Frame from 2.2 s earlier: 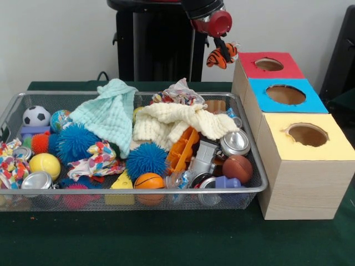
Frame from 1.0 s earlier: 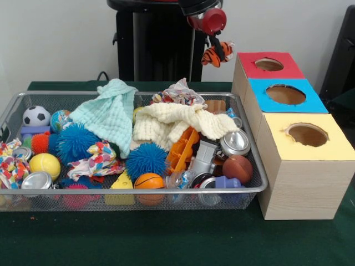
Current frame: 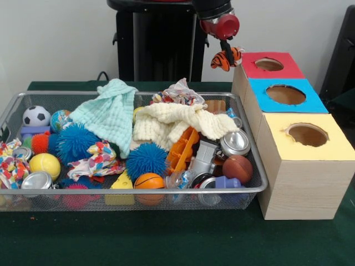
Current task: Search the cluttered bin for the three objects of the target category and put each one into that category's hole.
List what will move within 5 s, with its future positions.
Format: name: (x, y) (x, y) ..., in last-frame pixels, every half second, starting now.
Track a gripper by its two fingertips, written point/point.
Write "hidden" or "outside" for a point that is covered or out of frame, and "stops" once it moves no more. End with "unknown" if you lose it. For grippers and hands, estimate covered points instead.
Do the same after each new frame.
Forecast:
orange striped tiger plush toy: (227, 58) (225, 59) (227, 57) (231, 54) (228, 51) (230, 48) (231, 48) (232, 48) (238, 48) (251, 51) (261, 54)
gripper: (227, 63)/(227, 63) (225, 64)/(225, 64) (228, 62)/(227, 62) (232, 59)/(232, 59) (229, 56)/(228, 56) (230, 52)/(229, 52) (233, 53)/(232, 53) (232, 53)/(231, 53) (238, 54)/(237, 54) (254, 57)/(254, 57) (261, 60)/(260, 60)

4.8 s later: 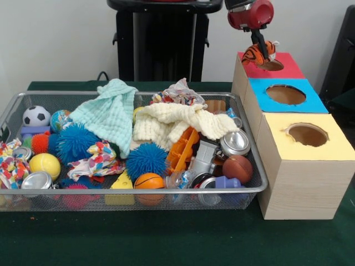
orange striped tiger plush toy: (259, 53) (265, 54) (274, 55) (278, 56) (279, 58) (276, 60) (277, 59) (276, 59) (273, 60) stops
gripper: (259, 59)/(259, 59) (265, 59)/(265, 59) (276, 59)/(276, 59) (280, 61)/(279, 61) (281, 63)/(281, 63) (278, 65)/(278, 64) (279, 63)/(278, 63) (278, 63)/(278, 63) (271, 64)/(270, 63) (272, 64)/(260, 62) (274, 61)/(261, 59)

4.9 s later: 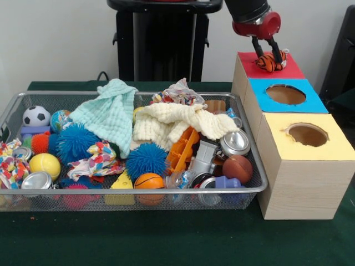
gripper: (273, 64)/(260, 61) (276, 49)/(262, 48) (278, 37)/(262, 37) (279, 35)/(264, 35) (270, 35)/(270, 35) (266, 40)/(266, 40) (253, 55)/(253, 55) (253, 60)/(253, 60) (255, 59)/(255, 59) (259, 55)/(259, 55) (254, 56)/(254, 56)

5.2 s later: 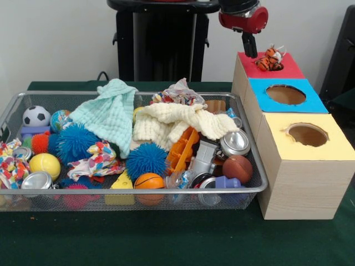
orange striped tiger plush toy: (270, 59) (270, 59) (270, 59) (270, 59) (270, 59) (270, 61) (272, 65) (272, 68) hidden hidden hidden
gripper: (249, 57)/(249, 57) (246, 55)/(246, 55) (246, 53)/(246, 53) (250, 49)/(250, 49) (258, 53)/(258, 53) (261, 60)/(261, 60) (259, 68)/(259, 68) (259, 74)/(259, 74) (256, 62)/(256, 62) (246, 50)/(246, 50) (224, 51)/(224, 51)

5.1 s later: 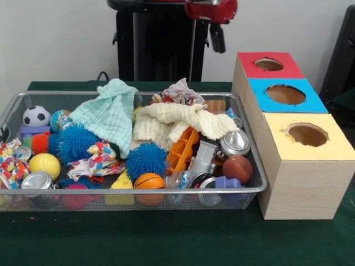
gripper: (222, 51)/(222, 51) (158, 57)/(158, 57) (134, 52)/(134, 52) (141, 55)/(141, 55) (127, 56)/(127, 56) (121, 62)/(121, 62) (135, 67)/(126, 63) (145, 67)/(131, 62) (152, 73)/(139, 68) (160, 84)/(148, 78) (169, 91)/(157, 85)

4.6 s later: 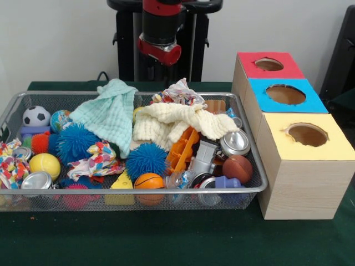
gripper: (161, 85)/(149, 79) (170, 92)/(158, 87) (173, 103)/(161, 98) (174, 106)/(161, 102) (170, 108)/(157, 103) (168, 99)/(156, 94) (163, 97)/(150, 91) (154, 96)/(141, 90) (154, 95)/(141, 89) stops

